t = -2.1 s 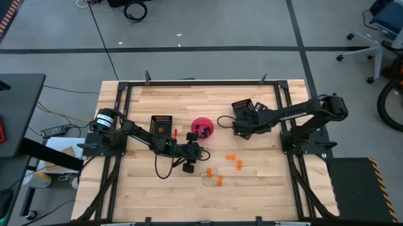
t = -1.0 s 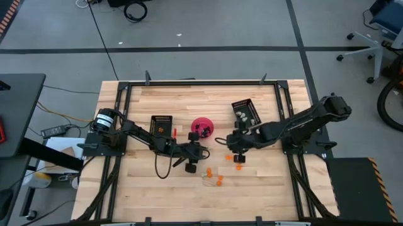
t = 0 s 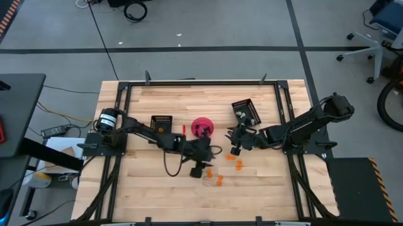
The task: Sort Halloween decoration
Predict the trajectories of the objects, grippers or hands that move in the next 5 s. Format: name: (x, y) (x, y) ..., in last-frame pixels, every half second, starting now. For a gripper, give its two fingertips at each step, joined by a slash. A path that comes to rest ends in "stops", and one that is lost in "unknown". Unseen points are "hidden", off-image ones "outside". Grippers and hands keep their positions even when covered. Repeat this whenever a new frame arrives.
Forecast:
robot's left gripper: (215, 160)/(214, 166) (228, 156)/(227, 162) (229, 152)/(228, 160) (229, 155)/(228, 160) (230, 157)/(230, 159) (229, 158)/(229, 160) (231, 159)/(230, 165) (229, 160)/(228, 163) (224, 160)/(224, 162) (207, 160)/(206, 162) (178, 153)/(177, 156)

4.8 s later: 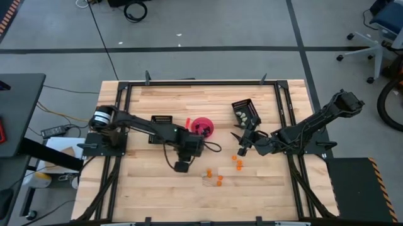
robot's left gripper: (190, 157)/(189, 160) (167, 142)/(167, 144) (160, 135)/(160, 138) (160, 128)/(160, 134) (193, 126)/(192, 132) (208, 156)/(206, 162) (213, 170)/(210, 176) (210, 167)/(209, 177) (205, 169)/(205, 178) stops
robot's right gripper: (231, 132)/(234, 126) (231, 133)/(234, 126) (231, 134)/(233, 127) (231, 134)/(233, 127) (231, 134)/(233, 127) (231, 133)/(234, 126) (231, 131)/(234, 124) (232, 134)/(234, 127) (232, 139)/(234, 132) stops

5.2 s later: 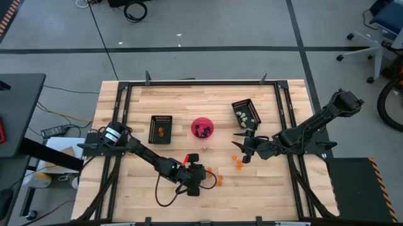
small white skull: hidden hidden hidden (229, 131) (245, 118) (245, 122) stops
robot's left gripper: (205, 172)/(205, 174) (211, 160)/(212, 163) (224, 147)/(224, 149) (232, 131)/(233, 133) (244, 119)/(245, 121) (244, 118)/(246, 123) (245, 139)/(245, 145) (240, 155)/(239, 161) (236, 156)/(236, 162) (234, 158)/(234, 160) (233, 157)/(233, 159)
robot's right gripper: (232, 141)/(234, 134) (233, 139)/(235, 132) (237, 135)/(239, 127) (238, 132)/(241, 124) (239, 131)/(242, 124) (239, 131)/(242, 124) (243, 133)/(246, 126) stops

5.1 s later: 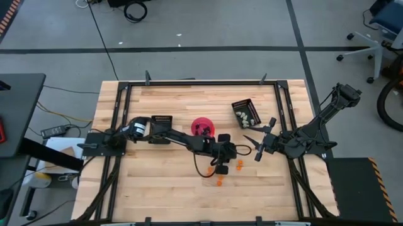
robot's left gripper: (233, 155)/(233, 157) (229, 151)/(229, 153) (234, 152)/(234, 154) (239, 150)/(239, 153) (241, 140)/(243, 147) (242, 138)/(244, 145) (242, 140)/(244, 146) (240, 146)/(240, 148) (237, 148)/(237, 149) (237, 150)/(237, 150) (236, 151)/(236, 151)

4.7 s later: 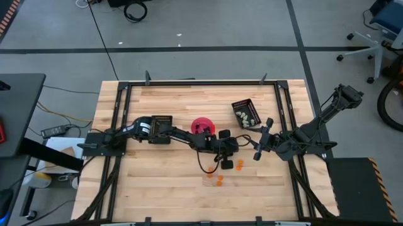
robot's left gripper: (236, 152)/(236, 152) (234, 150)/(234, 150) (228, 145)/(229, 151) (228, 147)/(229, 153) (228, 151)/(228, 153) (228, 151)/(228, 153) (228, 152)/(228, 152) (227, 151)/(227, 151) (225, 152)/(225, 153) (205, 139)/(205, 140) (184, 131)/(184, 131)

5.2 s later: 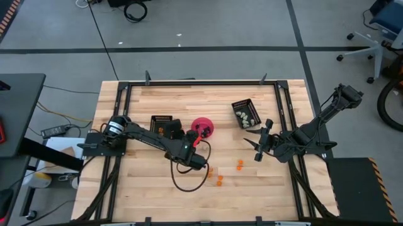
robot's left gripper: (180, 130)/(180, 130) (161, 129)/(161, 130) (161, 129)/(162, 131) (161, 126)/(163, 130) (192, 129)/(194, 133) (215, 154)/(214, 159) (211, 153)/(211, 158) (210, 148)/(210, 153) (206, 146)/(207, 151) stops

